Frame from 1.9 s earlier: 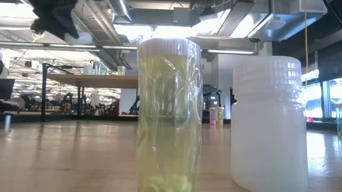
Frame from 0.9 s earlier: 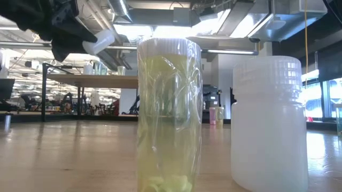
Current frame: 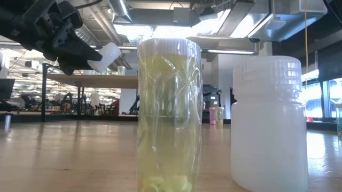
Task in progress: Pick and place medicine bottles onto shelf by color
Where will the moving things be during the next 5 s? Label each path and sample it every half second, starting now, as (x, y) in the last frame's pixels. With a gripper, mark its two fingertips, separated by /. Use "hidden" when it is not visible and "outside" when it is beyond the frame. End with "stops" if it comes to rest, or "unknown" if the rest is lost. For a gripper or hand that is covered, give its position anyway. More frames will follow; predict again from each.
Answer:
small white plastic bottle: (104, 58) (104, 58) (105, 65) (108, 74) (110, 74) (114, 76) (123, 81) (126, 91) (128, 100) (127, 106) (127, 110)
robot's left gripper: (104, 67)/(102, 60) (104, 67)/(102, 60) (104, 74)/(102, 68) (108, 84)/(105, 78) (108, 84)/(106, 78) (111, 86)/(110, 81) (124, 90)/(124, 85) (128, 105)/(129, 100) (129, 110)/(129, 105) (127, 114)/(128, 110) (127, 119)/(128, 116)

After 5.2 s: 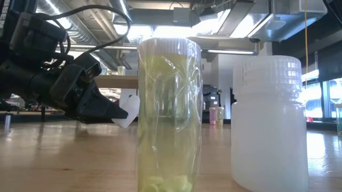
small white plastic bottle: (127, 111) (133, 115) (138, 118) (144, 122) stops
robot's left gripper: (126, 121)/(127, 118) (125, 125)/(127, 119) (125, 117)/(125, 110) (121, 85)/(117, 75) (118, 72)/(111, 62) (135, 77)/(138, 63) (149, 102)/(157, 92) (148, 115)/(154, 109) (153, 115)/(159, 112) (153, 120)/(160, 119) (154, 124)/(159, 125)

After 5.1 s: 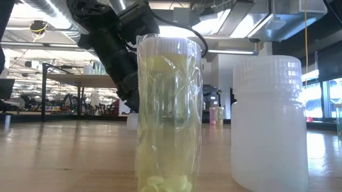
small white plastic bottle: (144, 122) (144, 116) (144, 101) (130, 84) (127, 83) (115, 61) (103, 40) (92, 19) (100, 7) (106, 3) (118, 2)
robot's left gripper: (154, 124)/(159, 125) (155, 124)/(158, 124) (156, 101)/(160, 100) (139, 81)/(143, 77) (134, 77)/(137, 73) (135, 52)/(138, 48) (112, 21)/(116, 19) (96, 14)/(100, 12) (104, 6)/(107, 1) outside outside

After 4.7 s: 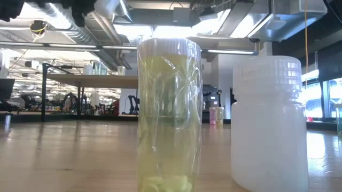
small white plastic bottle: (108, 2) (120, 2) (123, 13) (130, 37) (113, 39) (107, 27) (101, 16) (98, 5) (104, 4) (103, 20) (103, 36)
robot's left gripper: outside outside (131, 0)/outside (143, 32)/(139, 24) (124, 30)/(120, 22) (103, 33)/(98, 26) (98, 24)/(93, 15) outside outside outside (117, 4)/outside

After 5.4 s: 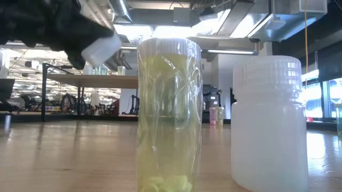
small white plastic bottle: (102, 49) (98, 66) (100, 73) (104, 76) (106, 87) (103, 103) (96, 110) (99, 116) (106, 121) stops
robot's left gripper: (116, 44)/(114, 36) (112, 66)/(110, 59) (117, 64)/(117, 58) (113, 72)/(116, 68) (115, 80)/(118, 76) (111, 94)/(116, 91) (100, 100)/(106, 96) (100, 107)/(108, 102) (97, 108)/(109, 100) (93, 59)/(99, 49) (87, 11)/(90, 1)

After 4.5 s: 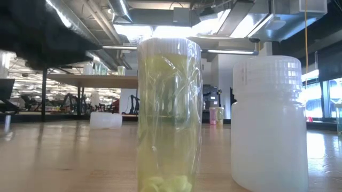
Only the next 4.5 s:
robot's left gripper: (93, 59)/(99, 49) (87, 11)/(90, 1) outside outside outside (98, 60)/(89, 44) (104, 97)/(96, 88) (115, 115)/(112, 111) (115, 125)/(114, 123) (124, 120)/(122, 120)

